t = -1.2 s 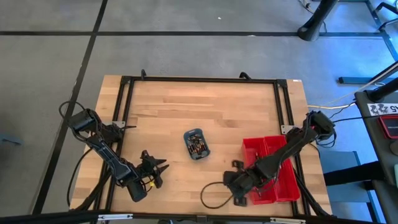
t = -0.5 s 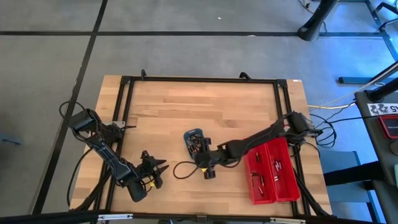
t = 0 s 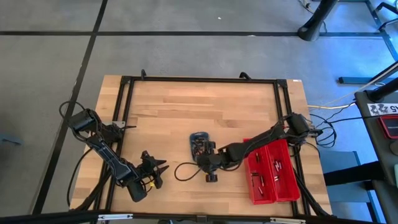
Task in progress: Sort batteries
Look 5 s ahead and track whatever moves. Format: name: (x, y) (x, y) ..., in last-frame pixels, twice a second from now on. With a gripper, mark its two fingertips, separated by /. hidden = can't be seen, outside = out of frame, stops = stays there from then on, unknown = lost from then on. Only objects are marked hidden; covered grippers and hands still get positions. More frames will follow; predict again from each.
dark teal battery tray: (201, 147) (220, 162) (233, 174) stops
robot's left gripper: (167, 162)/(170, 166) (167, 162)/(170, 166) (167, 162)/(170, 166) (167, 162)/(170, 166) (167, 162)/(170, 166) (170, 156)/(173, 160) (180, 130)/(181, 132) (163, 114)/(163, 114) (158, 106)/(158, 106) (156, 115)/(156, 115) (157, 114)/(157, 114)
robot's right gripper: (202, 164)/(202, 162) (217, 180)/(217, 179) (236, 193)/(236, 193) (240, 194)/(241, 191) (235, 191)/(235, 183) (248, 154)/(248, 153) (231, 132)/(231, 132) (249, 131)/(249, 130) (257, 133)/(257, 133) (250, 129)/(250, 129) (249, 125)/(249, 125)

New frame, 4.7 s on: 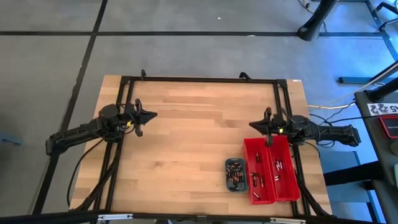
robot's left gripper: (157, 114)/(157, 114) (157, 114)/(157, 114) (157, 129)/(157, 129) (156, 132)/(156, 132) (158, 129)/(158, 129) stops

